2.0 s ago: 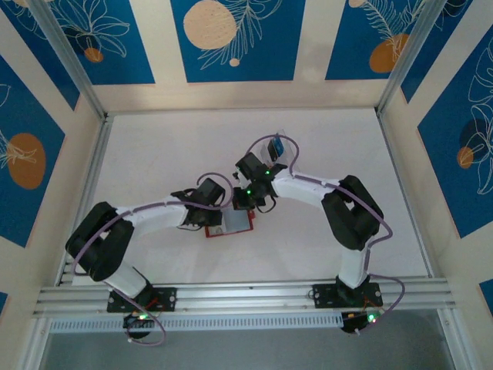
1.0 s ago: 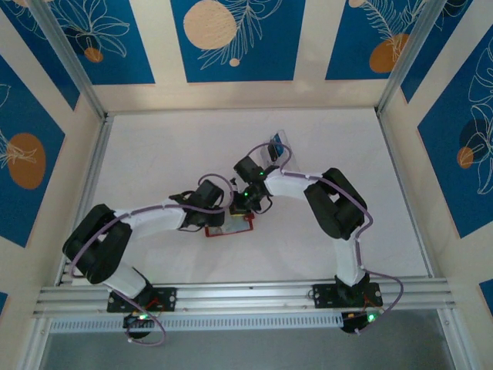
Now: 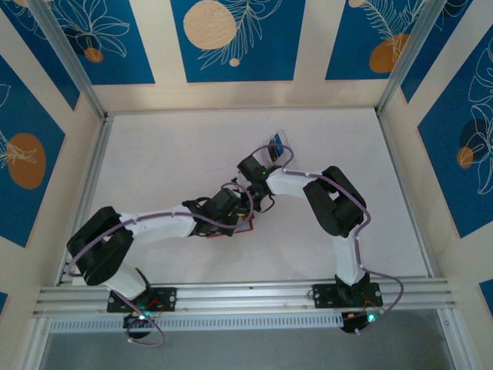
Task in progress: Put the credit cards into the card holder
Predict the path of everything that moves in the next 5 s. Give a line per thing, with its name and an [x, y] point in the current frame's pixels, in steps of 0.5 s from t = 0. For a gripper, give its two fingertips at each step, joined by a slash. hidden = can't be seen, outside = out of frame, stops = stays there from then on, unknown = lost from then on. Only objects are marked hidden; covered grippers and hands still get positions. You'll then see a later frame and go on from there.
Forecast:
red card holder with clear sleeves: [229, 220] [228, 217] [226, 218] [226, 218] [229, 217] [235, 214] stops
robot's left gripper: [230, 221]/[230, 222] [231, 219]/[231, 219] [227, 221]/[227, 221] [220, 218]/[220, 218] [196, 223]/[201, 223] [213, 208]/[220, 209] [222, 210]/[226, 210] stops
robot's right gripper: [231, 214]/[231, 214] [242, 200]/[246, 200] [243, 210]/[244, 210] [239, 215]/[240, 215] [242, 214]/[242, 214] [249, 209]/[249, 209] [251, 209]/[251, 209] [254, 207]/[254, 207] [267, 171]/[272, 170] [271, 173]/[279, 171] [272, 173]/[278, 172]

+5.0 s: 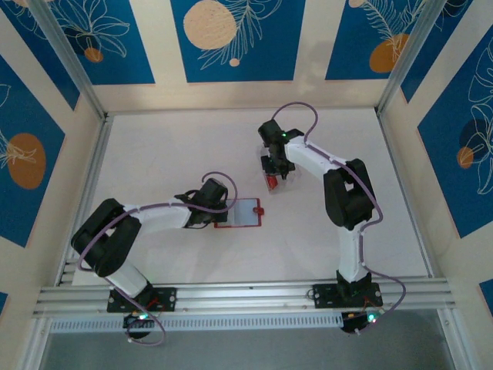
red credit card: [271, 178] [271, 178] [269, 177] [266, 173] [248, 193] [238, 200] [234, 203] [235, 206] [236, 209] [236, 212] [235, 214]
robot's right gripper: [272, 173]/[278, 172] [271, 175]/[275, 174] [270, 174]/[271, 174] [270, 165]/[271, 165] [251, 195]/[251, 195] [240, 199]/[240, 199] [238, 199]/[238, 199] [241, 205]/[242, 205] [243, 208]/[244, 208] [240, 209]/[241, 209] [241, 213]/[241, 213]

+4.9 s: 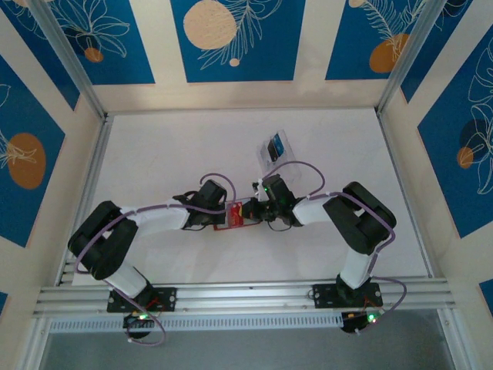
red credit card: [236, 214] [231, 215] [227, 216] [226, 217] [223, 217] stops
robot's left gripper: [218, 215]/[219, 215] [217, 215]/[219, 215] [213, 217]/[216, 217] [206, 223]/[208, 223] stops
robot's right gripper: [241, 213]/[241, 213] [234, 212]/[234, 212] [231, 215]/[231, 215] [231, 215]/[231, 215] [227, 216]/[227, 216] [227, 222]/[232, 222] [234, 220]/[234, 220] [233, 221]/[233, 221] [233, 220]/[235, 220] [249, 210]/[250, 210] [243, 214]/[243, 214]

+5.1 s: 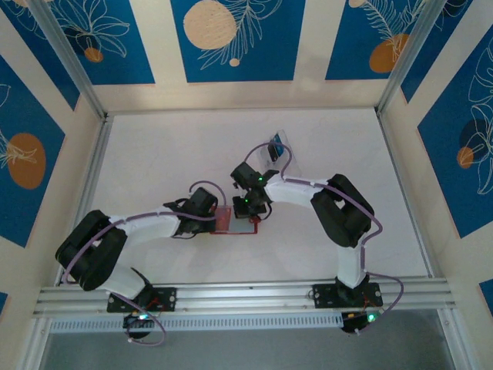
robot's left gripper: [207, 223]/[209, 223] [202, 217]/[213, 217] [227, 222]/[240, 229] [226, 224]/[235, 229] [230, 219]/[232, 220] [230, 219]/[233, 220] [221, 227]/[223, 228] [220, 226]/[224, 228] [219, 224]/[232, 231] [229, 225]/[236, 229] [231, 224]/[231, 224]
robot's right gripper: [241, 215]/[241, 215] [239, 215]/[240, 215] [238, 215]/[238, 215] [237, 215]/[238, 215] [242, 211]/[242, 211] [246, 207]/[247, 207] [247, 208]/[247, 208] [240, 212]/[241, 212] [235, 214]/[236, 214] stops

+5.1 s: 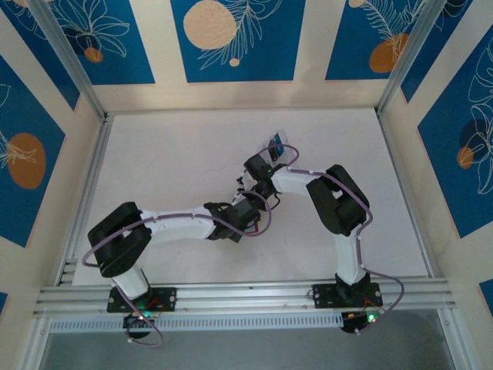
red card holder with clear sleeves: [236, 220] [236, 220] [236, 220] [236, 220] [236, 220] [234, 221] [232, 222] [229, 224] stops
robot's left gripper: [231, 224]/[232, 224] [228, 227]/[238, 234] [230, 227]/[234, 229] [232, 228]/[232, 228] [238, 225]/[238, 225] [232, 229]/[232, 229] [230, 231]/[230, 231] [226, 233]/[226, 233] [226, 231]/[226, 231] [218, 227]/[223, 228] [198, 226]/[205, 227]
robot's right gripper: [235, 214]/[236, 214] [235, 214]/[236, 214] [235, 214]/[235, 214] [235, 213]/[236, 213] [237, 204]/[242, 204] [241, 195]/[245, 196] [249, 212]/[249, 212] [244, 216]/[244, 216] stops

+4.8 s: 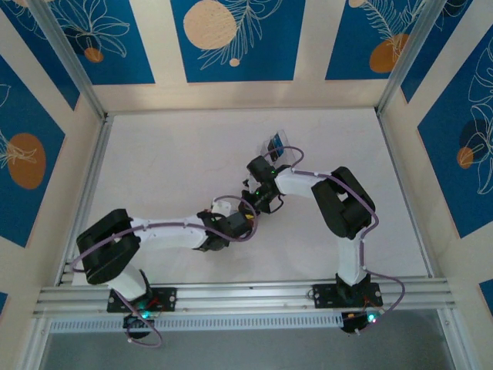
robot's left gripper: [209, 226]/[217, 228] [191, 220]/[200, 221] [195, 223]/[199, 223] [200, 227]/[202, 227] [199, 229]/[202, 229] [198, 222]/[203, 222] [211, 221]/[215, 222] [210, 224]/[213, 224] [207, 224]/[210, 224] [208, 217]/[212, 217] [211, 227]/[215, 228]
robot's right gripper: [241, 217]/[241, 217] [241, 217]/[241, 217] [241, 217]/[241, 217] [237, 214]/[237, 214] [221, 217]/[221, 217] [219, 217]/[219, 217] [217, 218]/[218, 218] [226, 211]/[227, 211] [237, 218]/[238, 218] stops

